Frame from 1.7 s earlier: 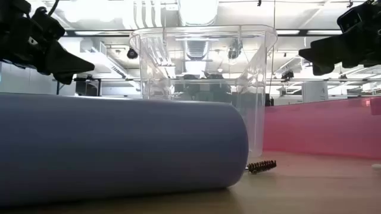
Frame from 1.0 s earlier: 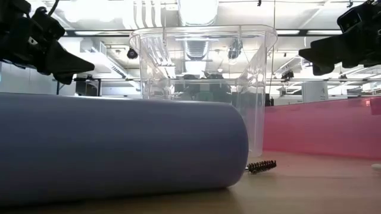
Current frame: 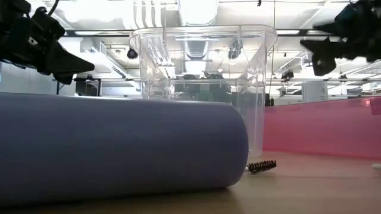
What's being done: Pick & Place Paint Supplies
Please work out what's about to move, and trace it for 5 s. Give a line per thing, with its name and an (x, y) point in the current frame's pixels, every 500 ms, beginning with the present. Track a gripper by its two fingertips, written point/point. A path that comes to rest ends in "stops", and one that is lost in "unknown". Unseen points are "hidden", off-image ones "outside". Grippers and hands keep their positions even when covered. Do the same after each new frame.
robot's left gripper: (93, 68)/(93, 68) (93, 68)/(93, 68) (94, 68)/(94, 68) (93, 12)/(93, 12) outside outside outside outside outside outside outside
robot's right gripper: (311, 24)/(301, 39) (300, 27)/(300, 43) outside outside outside outside outside outside outside outside outside

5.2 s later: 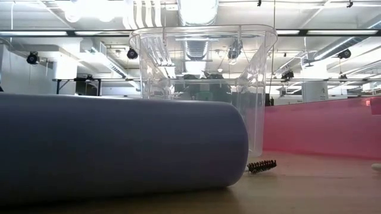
red paint bottle: hidden hidden hidden hidden hidden hidden hidden (329, 21) (225, 13) (221, 41) (214, 73)
robot's right gripper: outside outside outside outside outside outside outside outside outside (224, 11)/(225, 18) (210, 45)/(213, 48)

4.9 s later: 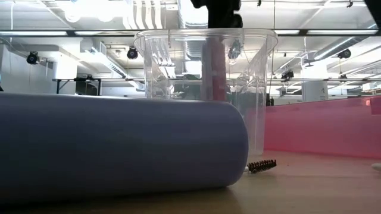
red paint bottle: (214, 70) (212, 86) (214, 98) (213, 102) (212, 105) (209, 107) stops
robot's right gripper: (212, 42)/(215, 46) (208, 52)/(213, 55) (210, 63)/(216, 65) (212, 72)/(220, 74) (211, 62)/(221, 64) (220, 50)/(231, 54) (212, 59)/(226, 66) (196, 55)/(209, 63) (195, 73)/(207, 76) (198, 80)/(211, 82) (199, 86)/(211, 88)

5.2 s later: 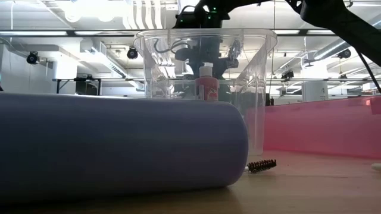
green paint bottle: hidden hidden hidden hidden (224, 30) (224, 18) (221, 25) (217, 51) (224, 68) (221, 79) (218, 90)
robot's right gripper: (200, 88)/(212, 89) (200, 91)/(210, 93) (203, 90)/(209, 91) (215, 46)/(221, 48) outside/(237, 4) outside outside (217, 16)/(224, 21) (219, 30)/(226, 35) (216, 46)/(223, 50) (212, 55)/(219, 59)

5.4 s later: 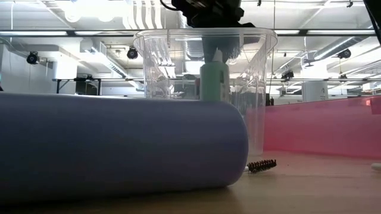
robot's right gripper: (211, 63)/(219, 66) (209, 63)/(217, 67) (208, 63)/(216, 67) (200, 57)/(217, 65) (199, 42)/(217, 51) outside/(230, 5) outside outside outside outside outside

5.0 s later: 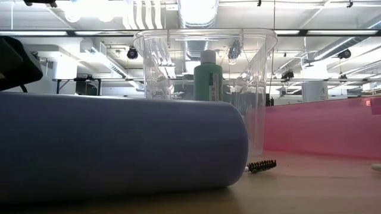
purple paint bottle: (118, 147) (118, 147) (111, 147) (76, 118) (42, 90) (7, 61) hidden hidden hidden hidden hidden

